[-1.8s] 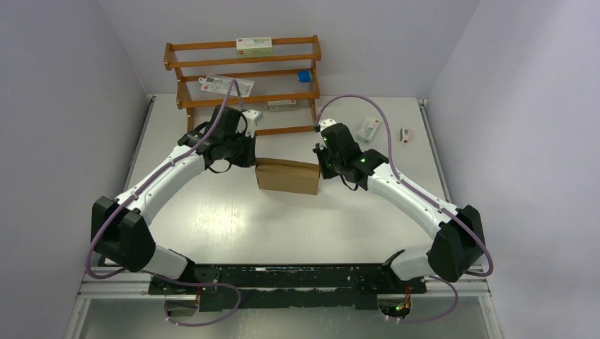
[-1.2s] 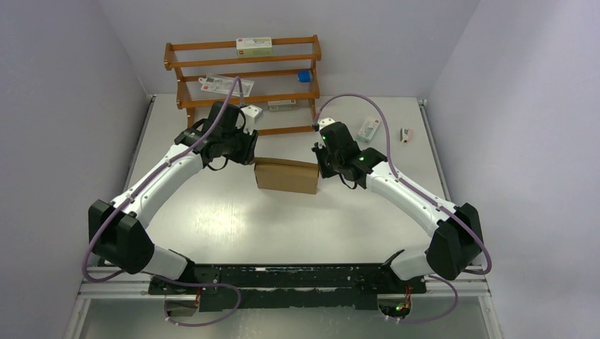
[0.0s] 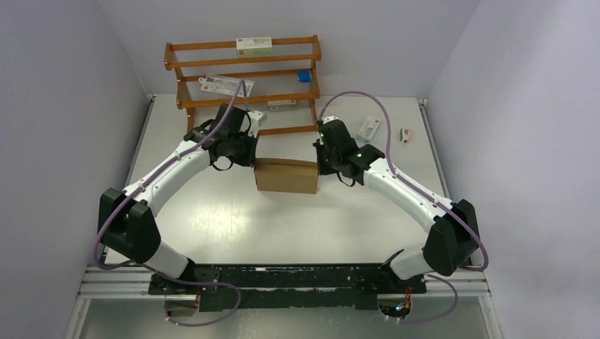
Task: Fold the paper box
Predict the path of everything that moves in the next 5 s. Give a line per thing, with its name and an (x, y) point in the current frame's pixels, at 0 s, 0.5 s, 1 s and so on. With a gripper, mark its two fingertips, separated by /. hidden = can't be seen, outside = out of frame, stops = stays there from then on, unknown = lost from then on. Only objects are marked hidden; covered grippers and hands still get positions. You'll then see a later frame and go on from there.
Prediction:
robot's left gripper: (256, 163)/(256, 163) (256, 163)/(256, 163) (256, 163)/(256, 163) (256, 166)/(256, 166) (256, 166)/(256, 166) (257, 166)/(257, 166) (258, 166)/(258, 166) (259, 166)/(259, 166) (260, 166)/(260, 166) (260, 166)/(262, 166) (251, 175)/(268, 175)
robot's right gripper: (319, 166)/(320, 166) (319, 164)/(320, 164) (319, 164)/(320, 164) (319, 167)/(319, 167) (318, 169)/(320, 169) (315, 157)/(334, 162) (318, 157)/(330, 165) (316, 168)/(328, 176) (319, 154)/(332, 167) (318, 163)/(326, 171) (319, 163)/(326, 170)

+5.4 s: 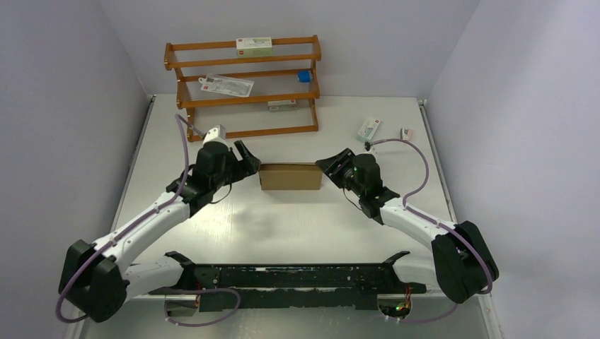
robot's left gripper: (240, 168)/(259, 161) (250, 170)/(263, 161) (255, 168)/(260, 164) (254, 166)/(257, 163) (256, 163)/(258, 161) (255, 162)/(258, 160) (253, 163)/(258, 160) (253, 166)/(257, 164) (252, 165)/(255, 163) (245, 169)/(253, 165) (244, 171)/(256, 165)

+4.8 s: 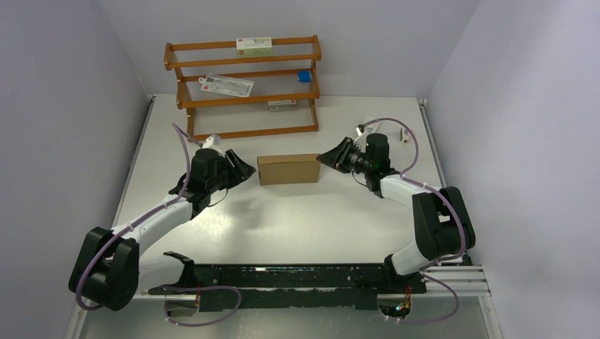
robot's left gripper: (244, 174)/(254, 169) (249, 169)/(262, 162) (251, 179)/(260, 174) (236, 168)/(251, 162) (216, 161)/(240, 156) (228, 169)/(249, 162) (243, 163)/(259, 156) (251, 161)/(264, 156) (254, 160)/(265, 156) stops
robot's right gripper: (319, 158)/(322, 160) (319, 159)/(322, 160) (318, 159)/(321, 161) (320, 155)/(330, 159) (314, 150)/(330, 145) (320, 159)/(333, 161) (317, 157)/(323, 160) stops

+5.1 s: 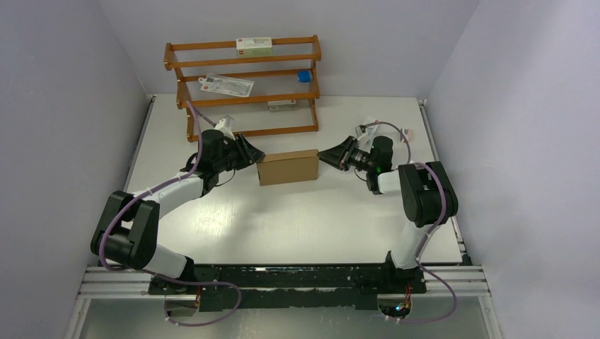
brown cardboard box: (288, 168) (288, 168) (287, 168) (287, 169) (287, 169) (286, 169) (283, 174) (280, 189) (278, 199) stops
robot's left gripper: (256, 157)/(263, 155) (256, 157)/(262, 155) (241, 155)/(258, 151) (260, 142)/(282, 156) (281, 142)/(296, 163) (286, 149)/(295, 168) (285, 160)/(290, 169) (280, 184)/(285, 192) (285, 203)/(295, 220) (273, 173)/(297, 189) (206, 160)/(236, 158)
robot's right gripper: (319, 155)/(319, 157) (320, 156)/(321, 157) (323, 153)/(332, 158) (329, 157)/(344, 157) (332, 163)/(353, 163) (336, 165)/(360, 165) (337, 165)/(360, 165) (357, 161)/(384, 167) (370, 159)/(397, 166) (373, 159)/(400, 167) (377, 160)/(404, 169)

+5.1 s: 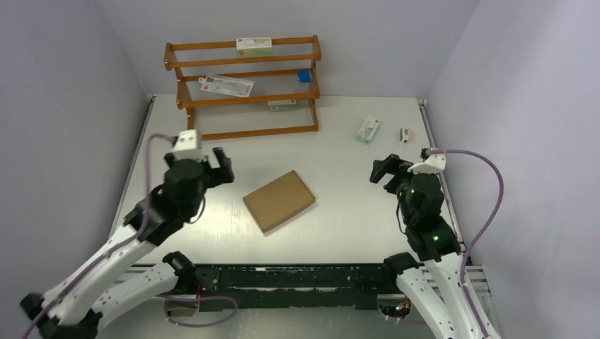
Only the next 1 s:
robot's left gripper: (199, 162)/(229, 158) (159, 176)/(189, 172) (161, 175)/(193, 170)

